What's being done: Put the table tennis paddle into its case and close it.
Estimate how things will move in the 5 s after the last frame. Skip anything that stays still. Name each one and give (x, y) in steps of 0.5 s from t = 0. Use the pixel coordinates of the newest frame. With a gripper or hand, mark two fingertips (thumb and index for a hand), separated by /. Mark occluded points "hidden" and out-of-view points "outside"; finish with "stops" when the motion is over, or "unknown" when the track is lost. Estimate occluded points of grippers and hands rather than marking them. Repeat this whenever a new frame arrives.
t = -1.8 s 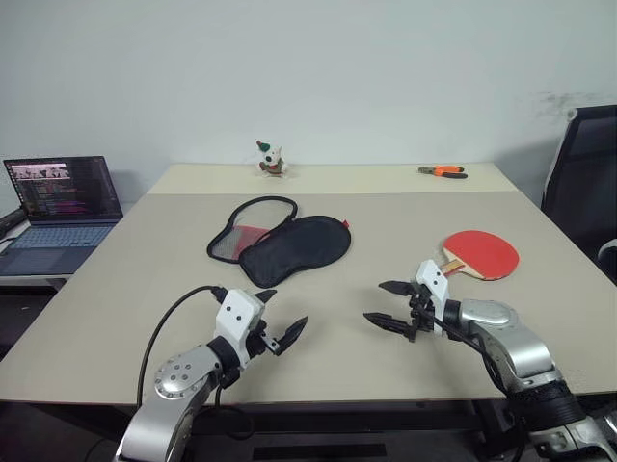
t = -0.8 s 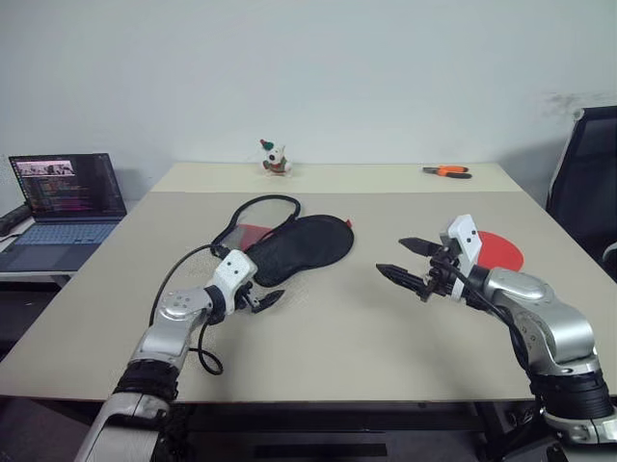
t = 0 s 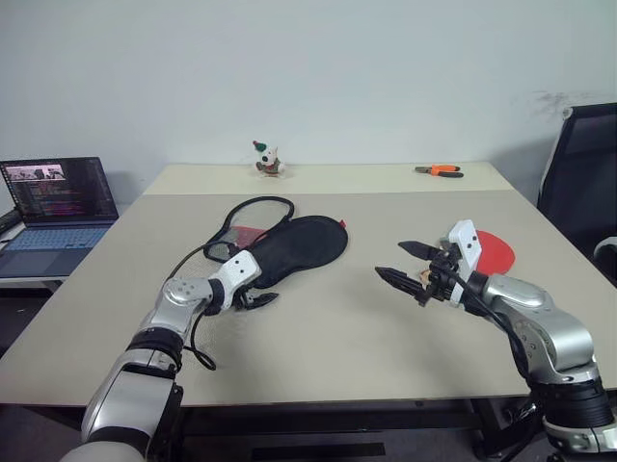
red and black paddle case: (279, 241) (274, 243) (287, 251) (304, 256) (308, 257) (307, 257) (302, 257) (301, 255) (322, 259) (341, 263) (345, 264)
green plush zipper charm: hidden hidden (284, 238) (284, 239) (284, 240) (282, 240) (279, 241) (279, 241) (289, 241) (299, 240) (302, 240)
left gripper: (261, 273)/(280, 295) (258, 281)/(267, 291) (282, 290)/(288, 295) (326, 295)/(332, 302) (305, 284)/(318, 301) (260, 273)/(281, 300) (257, 276)/(273, 305) (257, 278)/(273, 308) (276, 277)/(289, 311) (291, 279)/(302, 315) (291, 283)/(303, 320)
right gripper: (397, 244)/(375, 268) (402, 241)/(379, 265) (407, 240)/(384, 264) (413, 244)/(390, 269) (403, 257)/(379, 274) (378, 273)/(353, 284) (345, 283)/(326, 290) (324, 280)/(317, 284) (354, 284)/(351, 287) (384, 283)/(382, 287) (411, 259)/(397, 264)

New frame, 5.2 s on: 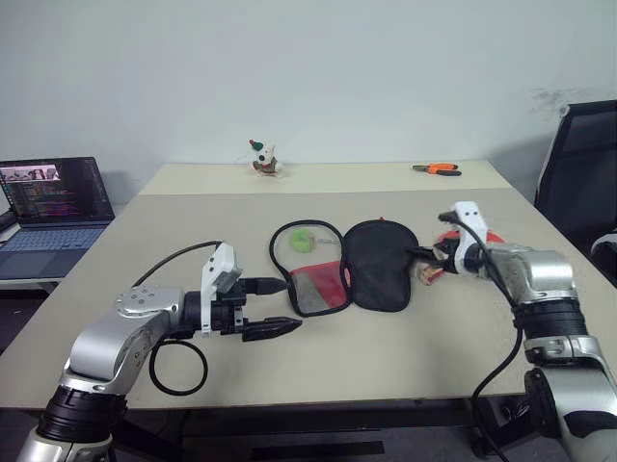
red table tennis paddle: (469, 256) (469, 256) (469, 254) (469, 238) (481, 268) (477, 268) (472, 268) (440, 256) (401, 242) (385, 243) (386, 250)
left gripper: (290, 285)/(303, 322) (293, 277)/(306, 314) (293, 276)/(305, 312) (297, 275)/(308, 311) (303, 276)/(313, 313) (306, 275)/(317, 312) (308, 275)/(319, 313) (304, 275)/(315, 311) (299, 275)/(310, 310) (289, 267)/(303, 302) (277, 257)/(293, 291)
right gripper: (427, 244)/(405, 250) (441, 259)/(413, 267) (445, 267)/(418, 270) (480, 262)/(467, 268) (503, 304)/(486, 314) (498, 295)/(476, 303) (492, 283)/(465, 290) (454, 276)/(434, 280) (411, 266)/(395, 269) (393, 268)/(380, 270) (396, 275)/(381, 277)

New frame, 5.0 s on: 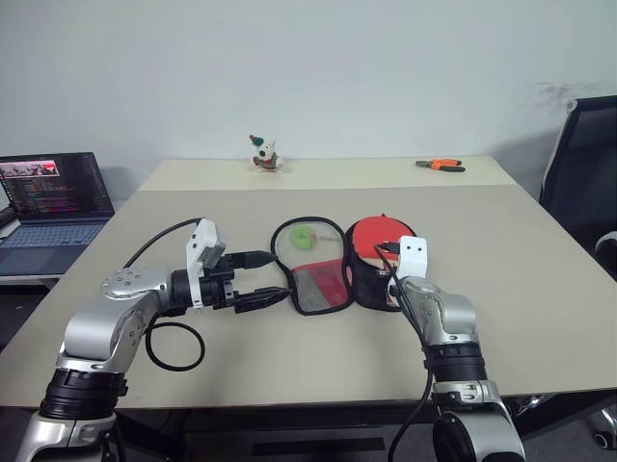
red and black paddle case: (345, 265) (345, 265) (345, 265) (355, 262) (367, 258) (387, 257) (383, 261) (383, 261) (376, 260) (371, 259) (351, 273)
red table tennis paddle: (386, 250) (386, 252) (389, 253) (389, 253) (389, 253) (389, 253) (386, 253) (386, 253) (378, 252) (373, 252) (352, 266)
green plush zipper charm: (307, 238) (307, 238) (307, 238) (309, 238) (312, 239) hidden (309, 238) (309, 238) (303, 238) (301, 239) (294, 241)
left gripper: (277, 257)/(293, 291) (271, 255)/(287, 286) (249, 258)/(267, 274) (282, 252)/(291, 261) (315, 236)/(320, 242) (371, 228)/(373, 232) (349, 219)/(351, 223) (304, 235)/(306, 239) (298, 236)/(300, 239) (292, 238)/(294, 242) (280, 294)/(281, 297)
right gripper: (396, 275)/(381, 277) (396, 264)/(365, 270) (401, 227)/(375, 247) (412, 234)/(388, 260) (426, 242)/(402, 269) (440, 244)/(415, 271) (450, 248)/(423, 261) (428, 261)/(403, 267) (403, 265)/(389, 271) (383, 270)/(380, 275) (358, 284)/(356, 288)

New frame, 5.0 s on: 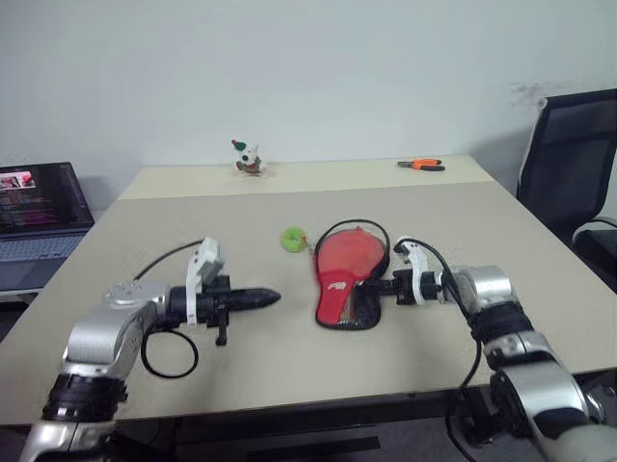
red and black paddle case: (351, 273) (343, 313) (349, 316) (354, 320) (359, 322) (362, 323) (364, 323) (364, 323) (364, 323) (362, 323) (367, 327)
red table tennis paddle: (352, 266) (343, 300) (348, 303) (354, 306) (358, 309) (361, 309) (363, 310) (363, 310) (363, 310) (362, 310) (366, 314)
green plush zipper charm: (294, 241) (301, 258) (303, 260) (305, 261) (307, 263) (311, 262) (314, 261) (315, 260) (315, 259) (317, 247) hidden
left gripper: (280, 294)/(281, 297) (294, 326)/(295, 330) (293, 321)/(294, 325) (291, 316)/(293, 320) (289, 302)/(291, 305) (299, 277)/(305, 280) (303, 255)/(316, 267) (305, 259)/(314, 269) (308, 263)/(312, 268) (309, 251)/(313, 255) (341, 253)/(345, 257)
right gripper: (358, 284)/(356, 288) (360, 320)/(358, 324) (378, 311)/(370, 323) (395, 303)/(382, 322) (389, 276)/(370, 299) (379, 282)/(357, 304) (370, 287)/(346, 307) (374, 290)/(350, 310) (364, 295)/(340, 314) (361, 298)/(337, 321) (365, 310)/(342, 335)

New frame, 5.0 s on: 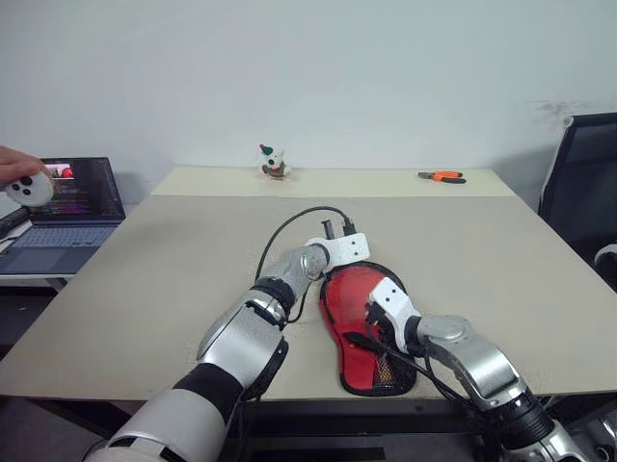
red and black paddle case: (367, 327) (373, 331) (376, 334) (379, 335) (379, 336) (376, 335) (369, 332) (366, 331) (372, 330) stops
red table tennis paddle: (366, 314) (373, 318) (375, 320) (378, 321) (378, 322) (375, 321) (368, 318) (365, 318) (371, 316) stops
green plush zipper charm: hidden (381, 250) (386, 250) (404, 262) (406, 271) (411, 277) hidden (382, 270) hidden (388, 268) (387, 267)
white handheld controller: (27, 187) (78, 200) (114, 190) (131, 215) (118, 234) (75, 235) (10, 223) hidden hidden hidden hidden
left gripper: (341, 253)/(345, 257) (377, 256)/(381, 260) (381, 256)/(385, 260) (397, 267)/(401, 270) (400, 276)/(404, 279) (402, 260)/(406, 285) (385, 238)/(388, 273) (292, 218)/(318, 233) (308, 251)/(327, 280) (343, 276)/(357, 309) (352, 280)/(366, 310)
right gripper: (365, 310)/(342, 335) (368, 319)/(345, 341) (368, 327)/(345, 349) (368, 329)/(345, 351) (367, 331)/(344, 353) (364, 330)/(342, 352) (358, 326)/(335, 348) (354, 313)/(329, 337) (373, 282)/(350, 305) (412, 269)/(393, 294) (415, 265)/(399, 287)
human hand: (39, 169)/(52, 179) (85, 193)/(106, 196) (123, 183)/(136, 184) (141, 214)/(157, 209) (132, 234)/(154, 228) (83, 229)/(116, 227) (3, 208)/(51, 212) outside outside outside outside

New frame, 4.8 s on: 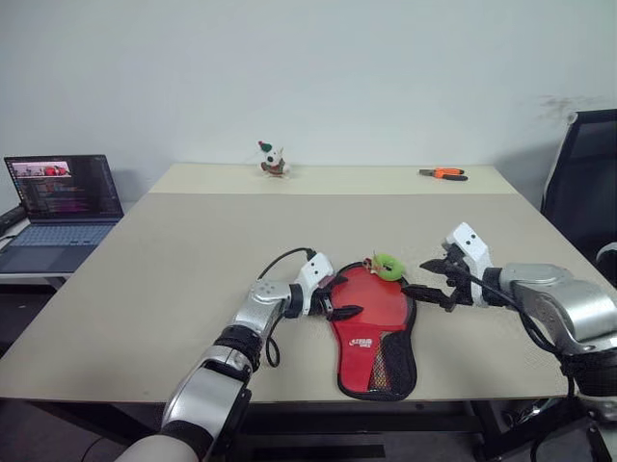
red and black paddle case: (372, 330) (373, 330) (374, 330) (375, 330) (378, 331) (380, 332) (382, 333) (387, 334) (392, 335) stops
red table tennis paddle: (371, 316) (372, 316) (373, 316) (374, 316) (377, 317) (379, 318) (381, 318) (387, 320) (392, 321) stops
green plush zipper charm: (388, 268) (387, 266) (386, 263) (389, 260) (403, 259) (422, 261) (441, 291) (450, 349) (452, 402) (435, 432) (410, 442)
left gripper: (349, 279)/(363, 309) (356, 281)/(370, 312) (363, 283)/(377, 316) (369, 285)/(382, 319) (371, 289)/(385, 320) (373, 290)/(388, 320) (375, 290)/(391, 321) (380, 292)/(396, 323) (384, 293)/(401, 324) (386, 292)/(403, 324) (389, 291)/(407, 322)
right gripper: (419, 266)/(401, 290) (408, 265)/(395, 284) (397, 264)/(389, 277) (392, 262)/(388, 270) (405, 263)/(402, 268) (424, 263)/(421, 269) (444, 294)/(439, 302) (453, 353)/(448, 364) (456, 407)/(450, 421) (441, 432)/(436, 446) (417, 440)/(414, 453)

